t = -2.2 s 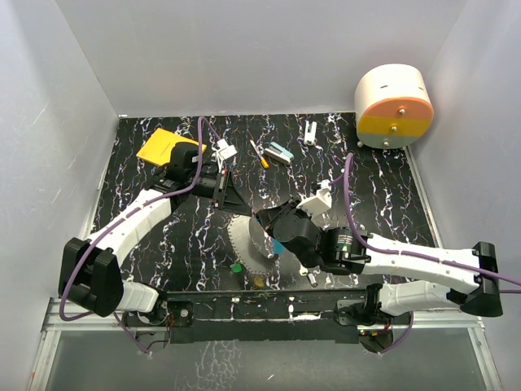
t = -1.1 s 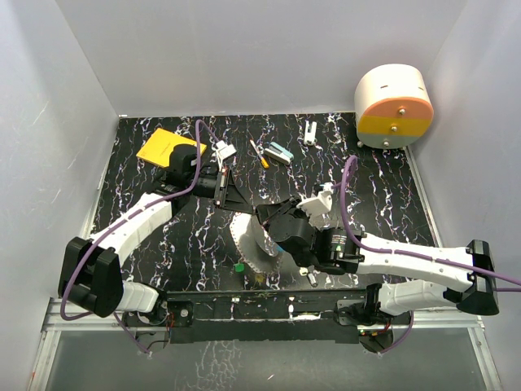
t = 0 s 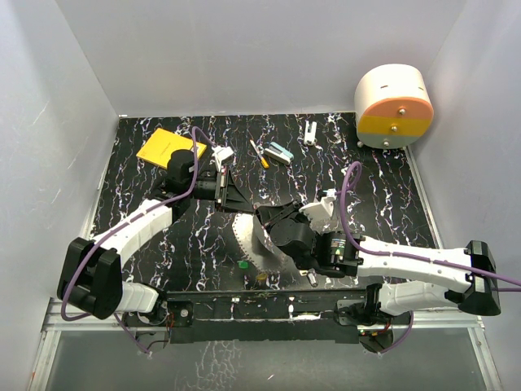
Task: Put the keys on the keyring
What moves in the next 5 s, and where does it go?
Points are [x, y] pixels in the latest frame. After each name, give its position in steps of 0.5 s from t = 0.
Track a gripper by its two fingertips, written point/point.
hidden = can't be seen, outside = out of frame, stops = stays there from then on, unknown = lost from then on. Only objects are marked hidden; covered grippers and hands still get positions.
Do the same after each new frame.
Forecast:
large metal keyring with blue handle: [260, 241] [261, 242] [261, 243] [261, 244] [260, 244] [260, 245] [260, 246] [260, 249] stops
green-capped key: [243, 266] [245, 267] [245, 268] [246, 270] [245, 270] [245, 270] [243, 272] [243, 274] stops
yellow-capped key: [261, 276] [265, 276] [267, 278] [269, 280] [265, 278] [264, 278] [263, 281] stops
robot's left gripper: [255, 210]/[256, 209] [256, 211]/[256, 210] [256, 211]/[256, 210] [255, 213]/[255, 212] [255, 213]/[255, 212] [254, 213]/[255, 212] [253, 217]/[253, 216] [254, 220]/[254, 219] stops
robot's right gripper: [261, 208]/[262, 209] [261, 209]/[262, 211] [260, 211]/[261, 212] [260, 213]/[261, 214] [260, 211]/[261, 212] [260, 209]/[261, 210] [260, 208]/[261, 210] [260, 209]/[261, 210] [258, 206]/[259, 207] [253, 199]/[264, 207] [269, 196]/[278, 200]

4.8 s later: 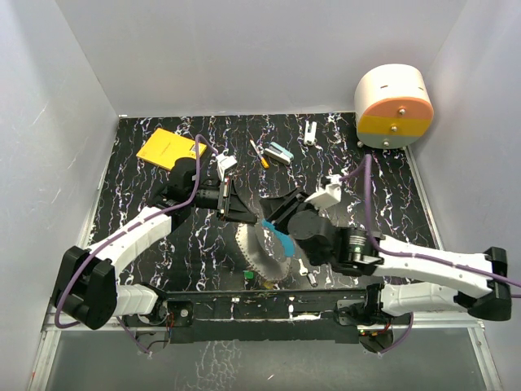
large metal keyring with blue handle: [265, 250] [262, 245] [247, 235] [243, 235] [240, 235] [239, 235] [257, 221] [260, 223] [280, 218] [276, 227] [268, 233]
green-capped key: [248, 275] [245, 272] [229, 258] [224, 257] [221, 260] [220, 259] [251, 238] [250, 257] [293, 245] [290, 253] [271, 263]
yellow-capped key: [267, 284] [263, 283] [243, 269] [241, 268] [236, 270] [234, 266] [259, 240] [246, 252] hidden hidden hidden
black-headed key: hidden hidden hidden hidden hidden hidden hidden [258, 214] [268, 219] [256, 235] [255, 246]
robot's left gripper: [257, 220]/[258, 219] [256, 216]/[257, 216] [247, 210]/[248, 212] [244, 212]/[244, 214] [243, 215]/[243, 217] [242, 214]/[243, 217] [247, 206]/[248, 213] [251, 198]/[252, 207] [262, 198]/[261, 206] [267, 215]/[264, 224] [270, 239]/[265, 247]
robot's right gripper: [263, 199]/[271, 203] [252, 200]/[264, 201] [259, 207]/[270, 206] [249, 214]/[258, 213] [240, 217]/[249, 216] [242, 217]/[244, 217] [255, 210]/[257, 210] [264, 208]/[266, 207] [274, 215]/[275, 213] [270, 230]/[270, 228] [265, 227]/[266, 225]

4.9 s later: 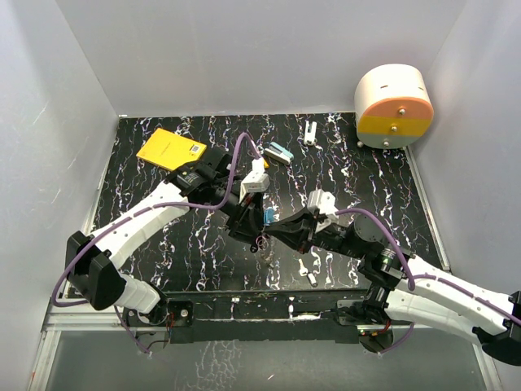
green-capped key: [271, 263] [270, 263] [265, 271] [265, 270] [264, 268] [258, 273] [262, 274] [267, 270] [260, 267] [258, 262] [256, 257]
black-headed key: [254, 247] [261, 240] [261, 240] [260, 240] [260, 239] [260, 239] [257, 241] [260, 236] [257, 236] [258, 229] [260, 222]
robot's left gripper: [270, 238]/[265, 247] [265, 237]/[260, 245] [258, 241]/[252, 252] [262, 236]/[256, 246] [265, 235]/[260, 244] [267, 237]/[261, 245] [266, 242]/[264, 244] [263, 240]/[262, 241] [262, 239]/[261, 240] [263, 233]/[263, 235] [264, 225]/[263, 227]

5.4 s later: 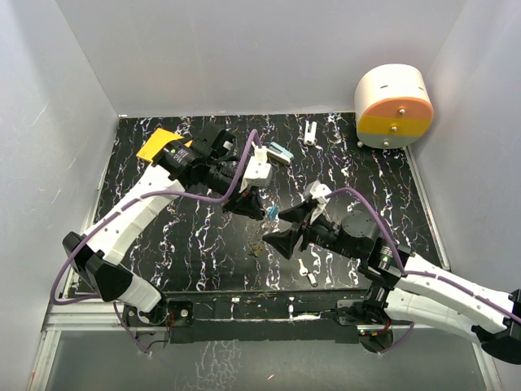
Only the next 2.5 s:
large metal keyring with blue handle: [262, 227] [267, 204] [262, 208] [254, 219] stops
green-capped key: [254, 253] [268, 223] hidden hidden hidden hidden
yellow-capped key: [255, 249] [273, 220] hidden hidden hidden hidden
black-headed key: [262, 216] [256, 200] [239, 209] [226, 229] [225, 235] [225, 235]
robot's left gripper: [264, 216]/[264, 218] [258, 189]/[258, 190] [240, 208]/[240, 210] [220, 201]/[225, 214] [195, 176]/[212, 197] [179, 175]/[200, 190]
robot's right gripper: [263, 234]/[278, 213] [290, 214]/[319, 210] [291, 222]/[321, 226] [286, 225]/[316, 227] [286, 223]/[316, 224] [284, 221]/[314, 222]

